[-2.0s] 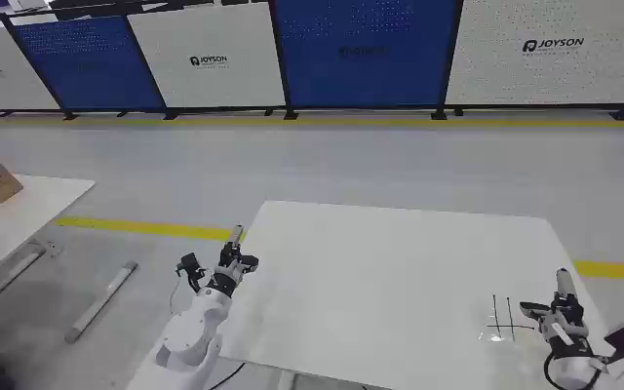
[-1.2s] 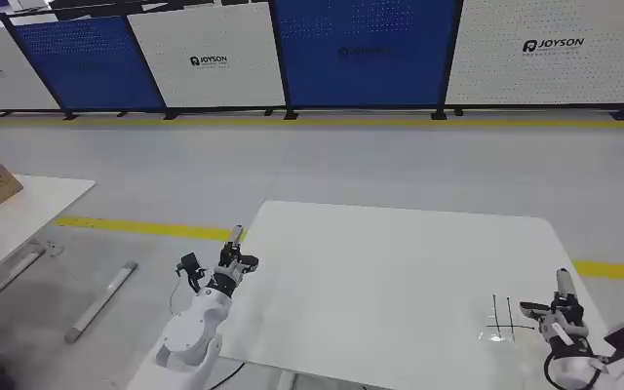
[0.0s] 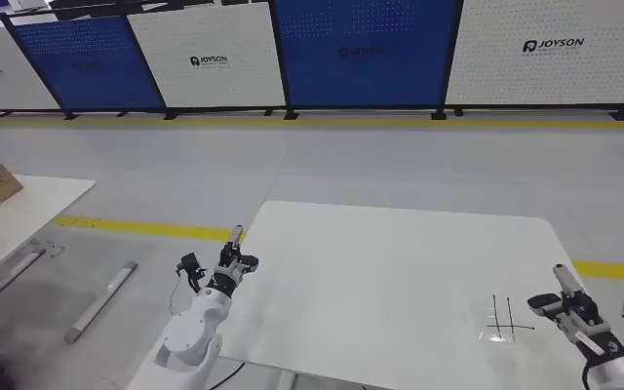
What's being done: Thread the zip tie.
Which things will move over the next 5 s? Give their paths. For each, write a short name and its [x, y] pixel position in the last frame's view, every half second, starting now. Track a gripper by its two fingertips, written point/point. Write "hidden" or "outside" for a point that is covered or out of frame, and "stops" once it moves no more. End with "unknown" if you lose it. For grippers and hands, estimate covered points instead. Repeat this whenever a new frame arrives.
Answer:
robot's right gripper: [558, 266]/[534, 296] [569, 280]/[546, 312] [570, 281]/[547, 313] [556, 295]/[548, 330] [554, 295]/[546, 329] [557, 308]/[545, 334] [548, 308]/[540, 335] [538, 304]/[535, 333] [537, 306]/[534, 332] [532, 311]/[532, 329] [529, 314]/[530, 328]

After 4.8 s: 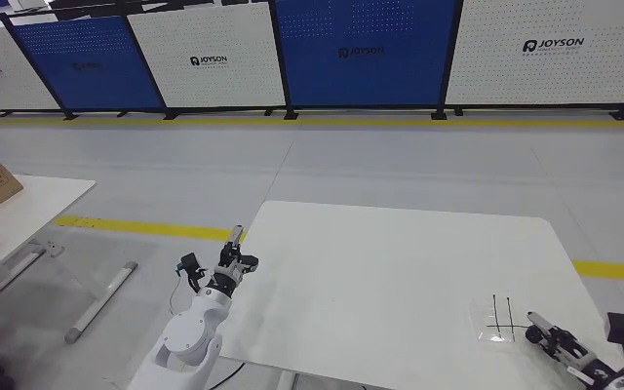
black zip tie: [511, 327] [511, 327] [520, 318] [525, 315] [526, 311] [504, 307] [491, 297] [473, 294] [463, 295] stops
robot's left gripper: [250, 256]/[239, 224] [250, 256]/[239, 224] [250, 256]/[239, 224] [250, 257]/[239, 224] [250, 256]/[239, 224] [250, 256]/[239, 224] [250, 256]/[239, 224] [250, 256]/[239, 224] [257, 254]/[246, 222] [304, 284]/[301, 248] [304, 284]/[300, 248]
robot's right gripper: [529, 313]/[530, 328] [528, 317]/[529, 325] [533, 319]/[533, 319] [548, 311]/[548, 311] [548, 307]/[548, 308] [521, 303]/[521, 304] [519, 300]/[519, 301] [482, 293]/[482, 293] stops

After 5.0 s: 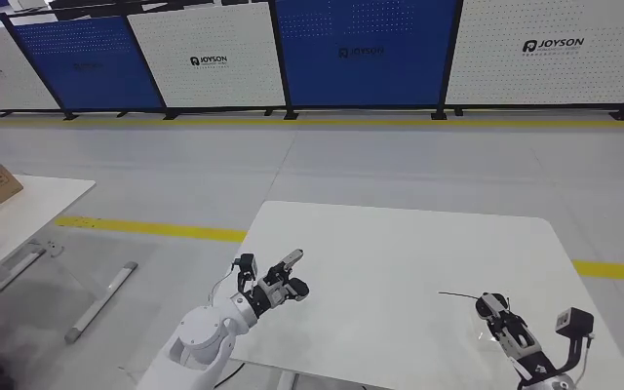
black zip tie: [463, 295] [463, 295] [462, 294] [451, 294] [433, 294] [421, 291] [410, 293] [400, 294] [388, 297] stops
robot's left gripper: [304, 284]/[300, 248] [340, 299]/[351, 268] [346, 301]/[358, 269] [359, 304]/[371, 273] [361, 307]/[375, 277] [366, 304]/[365, 269] [369, 307]/[370, 272] [376, 310]/[374, 273] [379, 304]/[379, 270] [386, 303]/[379, 268] [384, 300]/[382, 270]
robot's right gripper: [482, 293]/[482, 293] [482, 293]/[482, 293] [482, 293]/[482, 293] [463, 290]/[463, 290] [454, 292]/[454, 292] [434, 289]/[434, 289] [428, 287]/[428, 288] [416, 289]/[416, 289] [403, 292]/[403, 292] stops

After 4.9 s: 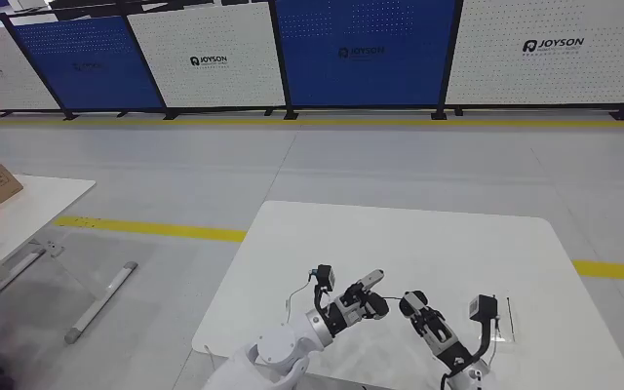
black zip tie: [386, 298] [386, 297] [385, 295] [385, 295] [385, 295] [385, 295] [376, 289] [366, 285] [368, 266] [371, 259] [371, 269]
robot's left gripper: [384, 300]/[381, 269] [390, 291]/[389, 276] [395, 297]/[396, 290] [394, 293]/[394, 293] [391, 298]/[393, 286] [394, 293]/[394, 293] [389, 288]/[389, 288] [371, 283]/[371, 283] [375, 271]/[375, 270] [375, 234]/[375, 234] [377, 258]/[377, 258]
robot's right gripper: [404, 292]/[404, 292] [403, 293]/[403, 293] [403, 293]/[403, 293] [403, 293]/[403, 293] [403, 293]/[403, 293] [403, 293]/[403, 293] [414, 285]/[411, 294] [461, 289]/[441, 307] stops

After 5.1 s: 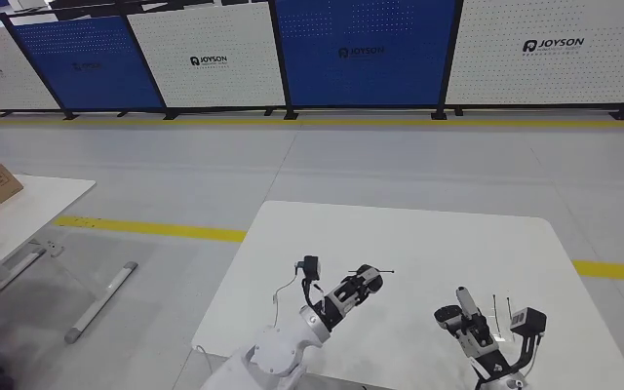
black zip tie: [371, 271] [369, 256] [367, 247] [369, 256] [371, 265] [374, 274] [381, 287] [379, 283] [378, 294] stops
robot's left gripper: [378, 267]/[378, 267] [376, 274]/[376, 274] [366, 226]/[366, 226] [374, 239]/[374, 239] [376, 264]/[376, 264] [385, 276]/[385, 276] [389, 284]/[389, 284] [389, 284]/[389, 284] [386, 296]/[386, 296] stops
robot's right gripper: [461, 289]/[441, 307] [461, 289]/[441, 307] [461, 289]/[441, 307] [461, 289]/[441, 307] [461, 289]/[441, 307] [461, 289]/[441, 307] [461, 289]/[441, 307] [461, 289]/[441, 307] [461, 289]/[441, 307] [467, 283]/[447, 301] [475, 278]/[485, 299]

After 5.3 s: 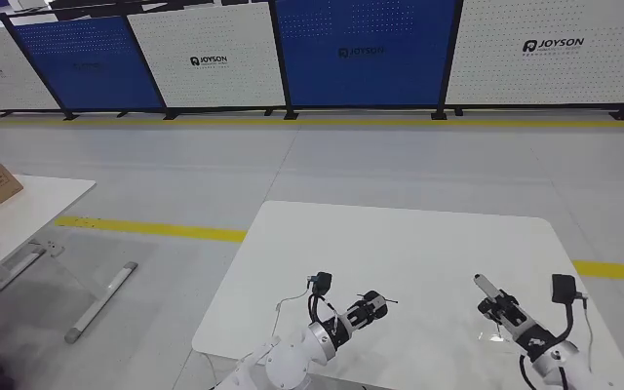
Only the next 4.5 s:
robot's right gripper: [476, 277]/[484, 299] [472, 283]/[494, 306] [460, 289]/[489, 307] [475, 280]/[516, 305] [477, 282]/[524, 307] [477, 288]/[537, 301] [477, 294]/[537, 306] [477, 298]/[537, 308] [475, 304]/[537, 312] [478, 306]/[526, 311]

